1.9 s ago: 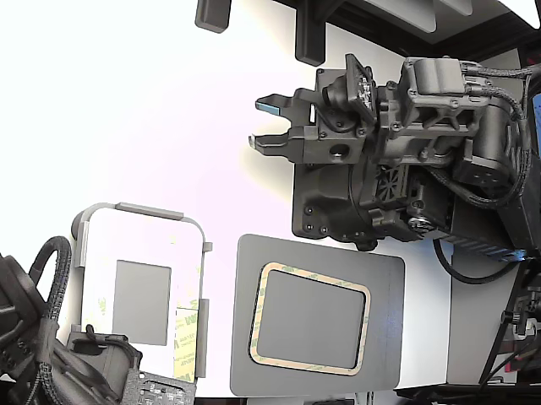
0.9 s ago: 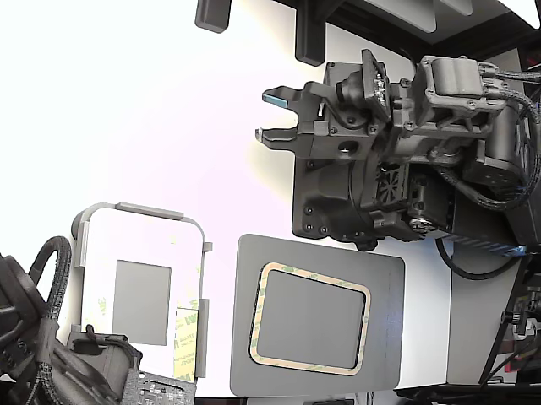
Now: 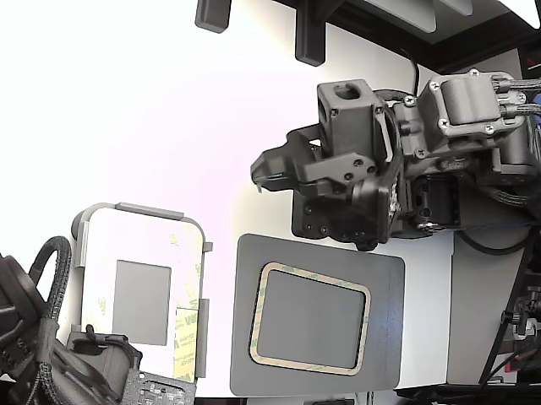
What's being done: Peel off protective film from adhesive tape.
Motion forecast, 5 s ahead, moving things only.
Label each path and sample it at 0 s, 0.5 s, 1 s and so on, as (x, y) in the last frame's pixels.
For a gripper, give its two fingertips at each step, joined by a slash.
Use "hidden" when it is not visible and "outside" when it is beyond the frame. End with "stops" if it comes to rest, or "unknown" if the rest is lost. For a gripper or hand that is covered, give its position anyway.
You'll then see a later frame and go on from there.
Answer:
right gripper: (252, 176)/(255, 181) (232, 207)/(238, 216) (203, 249)/(211, 255) (187, 278)/(196, 281) (164, 306)/(174, 306) (153, 327)/(163, 324) (151, 339)/(161, 335) (149, 348)/(159, 344) (149, 351)/(159, 346) stops

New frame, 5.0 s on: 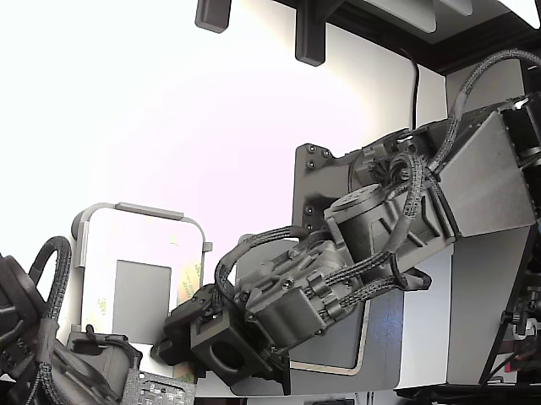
right gripper: (150, 353)/(161, 348) (152, 352)/(161, 348) (153, 352)/(162, 348) (154, 353)/(163, 348) (155, 354)/(164, 350) (156, 357)/(165, 353) (157, 360)/(166, 355) (158, 364)/(166, 359) (158, 368)/(167, 363) (157, 372)/(166, 367) (157, 374)/(166, 369)

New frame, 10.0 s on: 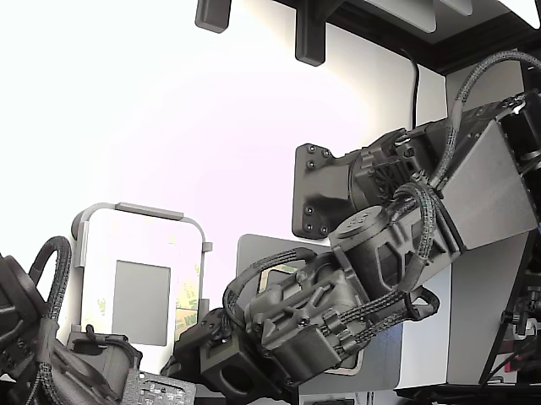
right gripper: (161, 373)/(169, 368) (162, 372)/(171, 367) (165, 371)/(173, 366) (166, 370)/(174, 365) (165, 369)/(173, 364) (164, 367)/(172, 362) (165, 363)/(173, 358) (166, 359)/(173, 354) (176, 346)/(182, 336) (211, 289)/(214, 280) (243, 184)/(247, 214)

